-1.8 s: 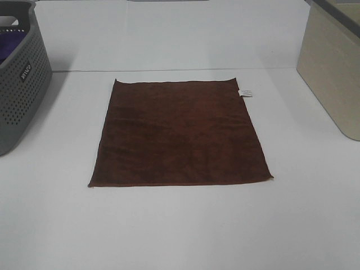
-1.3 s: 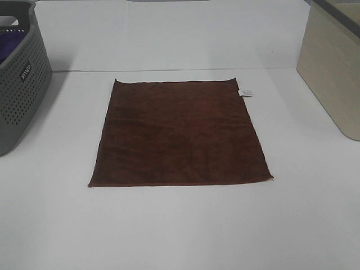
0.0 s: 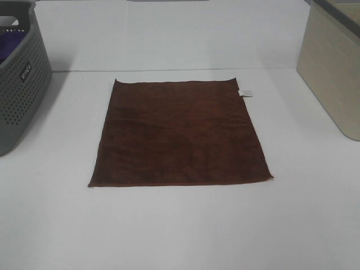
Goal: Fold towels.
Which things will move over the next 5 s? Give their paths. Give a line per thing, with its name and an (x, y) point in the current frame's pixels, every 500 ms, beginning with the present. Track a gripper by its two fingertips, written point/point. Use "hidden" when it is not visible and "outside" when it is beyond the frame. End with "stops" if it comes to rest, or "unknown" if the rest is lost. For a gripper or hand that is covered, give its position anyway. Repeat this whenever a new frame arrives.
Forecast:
left gripper: outside outside outside outside outside outside outside outside (82, 151)/(44, 158) (97, 150)/(67, 162) (111, 149)/(87, 166)
right gripper: outside outside outside outside outside outside outside outside (290, 133)/(330, 142) (267, 146)/(298, 157) (269, 147)/(295, 161)

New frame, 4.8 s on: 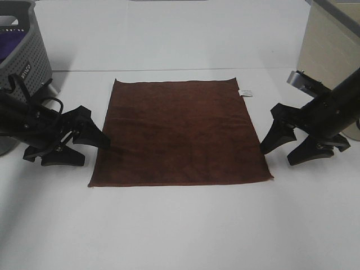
brown towel: (180, 133) (180, 134) (181, 133) (181, 132) (183, 144) (182, 150) (183, 133) (182, 124) stops
left gripper: (109, 147)/(84, 163) (118, 149)/(94, 168) (127, 156)/(109, 171) (125, 172)/(119, 176) (114, 184)/(107, 188) (110, 189)/(104, 193) (119, 127)/(113, 130) (126, 102)/(121, 104) (129, 106)/(124, 109) (142, 105)/(121, 110) (131, 107)/(107, 115)
right gripper: (262, 152)/(290, 163) (264, 145)/(288, 163) (246, 152)/(264, 168) (244, 165)/(250, 169) (253, 181)/(260, 185) (255, 185)/(261, 188) (249, 124)/(255, 127) (237, 102)/(242, 104) (232, 107)/(238, 109) (223, 105)/(249, 114) (233, 108)/(263, 116)

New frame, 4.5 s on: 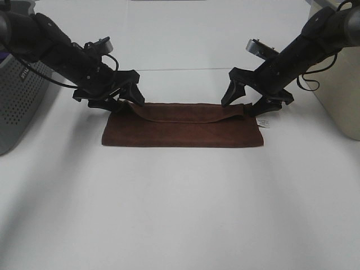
brown towel: (183, 125) (183, 125) (183, 125) (183, 125) (170, 123) (164, 116) (180, 114) (185, 118) stops
left gripper: (143, 105)/(120, 110) (130, 108)/(106, 115) (117, 111)/(92, 121) (133, 112)/(109, 121) (118, 112)/(110, 116) (123, 87)/(119, 89) (170, 75)/(161, 79) (210, 88)/(186, 96) (180, 73)/(153, 82) (142, 65)/(116, 71) (130, 71)/(104, 74)
right gripper: (223, 105)/(250, 115) (234, 108)/(264, 116) (245, 111)/(279, 118) (247, 111)/(282, 117) (248, 110)/(282, 116) (248, 110)/(282, 116) (246, 109)/(280, 116) (242, 107)/(276, 115) (214, 92)/(243, 107) (181, 89)/(208, 105) (156, 99)/(186, 110)

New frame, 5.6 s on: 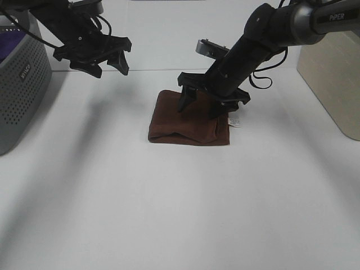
brown towel: (190, 119) (206, 117) (210, 116) (214, 115) stops
left gripper: (127, 74)/(100, 77) (125, 76)/(99, 79) (125, 76)/(98, 79) (124, 75)/(97, 77) (107, 55)/(77, 56) (91, 37)/(58, 35) outside outside outside outside outside
right gripper: (179, 111)/(211, 117) (197, 110)/(228, 118) (201, 109)/(232, 116) (205, 106)/(236, 112) (222, 92)/(259, 94) (242, 77)/(283, 76) (289, 53)/(340, 51) outside outside outside outside

